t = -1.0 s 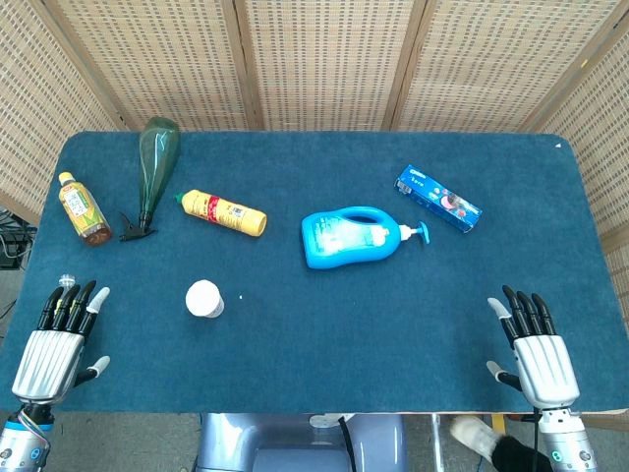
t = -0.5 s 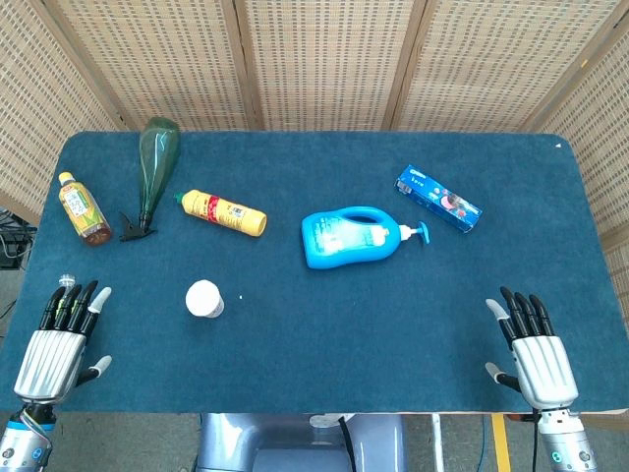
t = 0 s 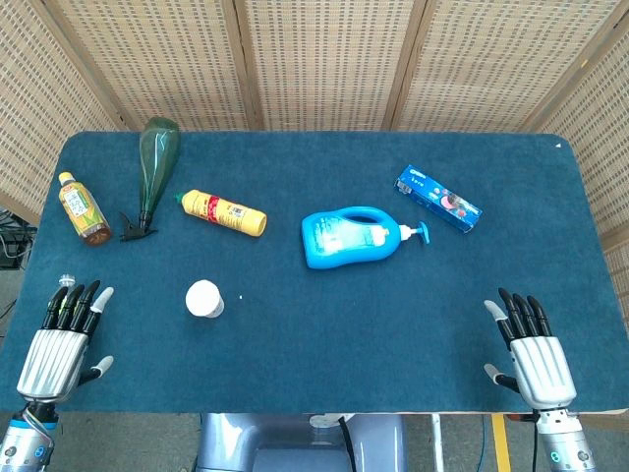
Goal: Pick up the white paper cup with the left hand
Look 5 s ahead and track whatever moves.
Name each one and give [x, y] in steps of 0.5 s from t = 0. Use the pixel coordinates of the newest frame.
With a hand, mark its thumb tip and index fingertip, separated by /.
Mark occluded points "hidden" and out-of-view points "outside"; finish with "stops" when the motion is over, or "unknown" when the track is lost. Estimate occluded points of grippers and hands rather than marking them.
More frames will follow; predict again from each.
white paper cup: [204, 299] [204, 299] [204, 299] [204, 299] [209, 299] [231, 296] [241, 296] [236, 297] stops
left robot hand: [112, 358]/[112, 289] [141, 337]/[150, 268] [193, 325]/[209, 265] [201, 319]/[218, 267] [206, 313]/[217, 272] [229, 308]/[236, 277] [236, 311]/[244, 279] [230, 317]/[240, 272] [231, 318]/[246, 271] [243, 324]/[258, 285] [243, 318]/[260, 285]

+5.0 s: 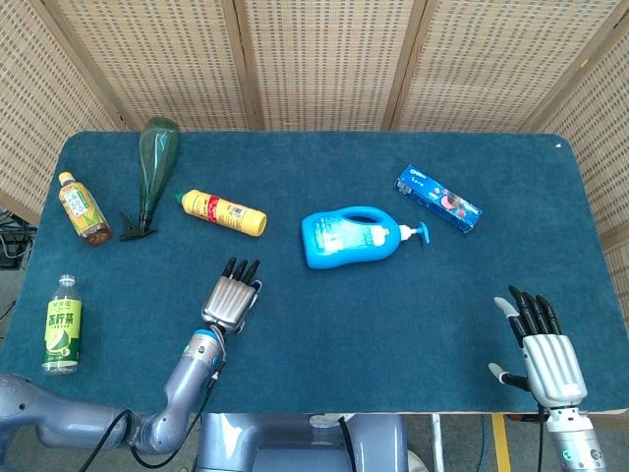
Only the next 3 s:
white paper cup: [234, 297] [231, 297] [246, 296] [245, 300] [248, 307] [240, 302] [241, 303]
left robot hand: [243, 318]/[260, 285] [240, 316]/[257, 283] [258, 313]/[265, 285] [252, 314]/[255, 284] [252, 318]/[255, 290] [240, 321]/[245, 280] [222, 309]/[218, 251]

